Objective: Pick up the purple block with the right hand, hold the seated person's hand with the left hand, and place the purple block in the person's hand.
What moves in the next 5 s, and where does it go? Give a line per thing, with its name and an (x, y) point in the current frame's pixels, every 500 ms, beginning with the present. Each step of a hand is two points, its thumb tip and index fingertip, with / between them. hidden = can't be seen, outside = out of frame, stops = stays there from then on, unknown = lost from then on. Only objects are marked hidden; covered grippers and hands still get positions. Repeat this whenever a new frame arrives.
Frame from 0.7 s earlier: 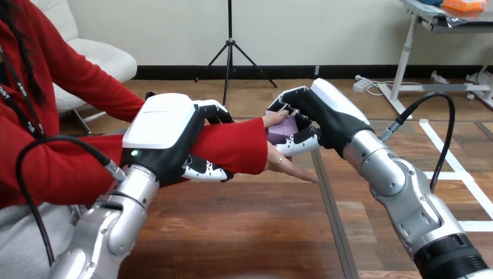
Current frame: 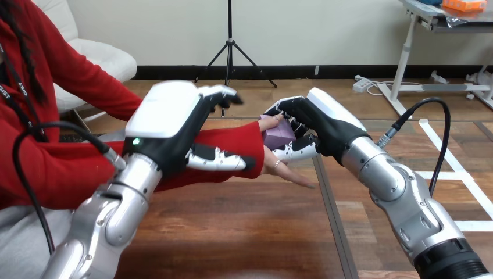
purple block: (278, 135) (277, 136) (277, 137) (277, 138) (277, 140) (277, 142) (274, 146) (262, 147) (248, 160) (232, 173) (220, 184)
left robot hand: (253, 163)/(242, 102) (255, 159)/(245, 98) (257, 156)/(248, 95) (257, 156)/(249, 96) (256, 161)/(248, 102) (255, 166)/(246, 110) (252, 176)/(244, 121) (251, 179)/(242, 125) (249, 178)/(239, 123) (245, 179)/(235, 124) (244, 177)/(231, 120)
right robot hand: (269, 156)/(263, 115) (270, 158)/(264, 116) (271, 160)/(264, 118) (270, 161)/(265, 119) (266, 161)/(266, 121) (263, 161)/(267, 123) (265, 156)/(273, 126) (280, 145)/(287, 132) (287, 135)/(296, 129) (287, 131)/(296, 126) (291, 124)/(295, 121)
person's bare hand (right): (281, 116)/(313, 187) (282, 118)/(310, 189) (282, 120)/(306, 192) (283, 123)/(303, 195) (283, 125)/(301, 196) (283, 127)/(298, 197) (280, 129)/(291, 199) (271, 135)/(280, 196) (254, 149)/(268, 199) (230, 166)/(255, 197) (212, 178)/(243, 196)

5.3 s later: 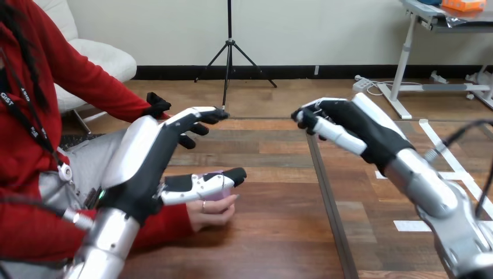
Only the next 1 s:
left robot hand: (245, 173)/(228, 115) (224, 174)/(215, 126) (203, 175)/(202, 137)
right robot hand: (297, 116)/(292, 116) (317, 140)/(297, 131) (336, 163)/(303, 147)

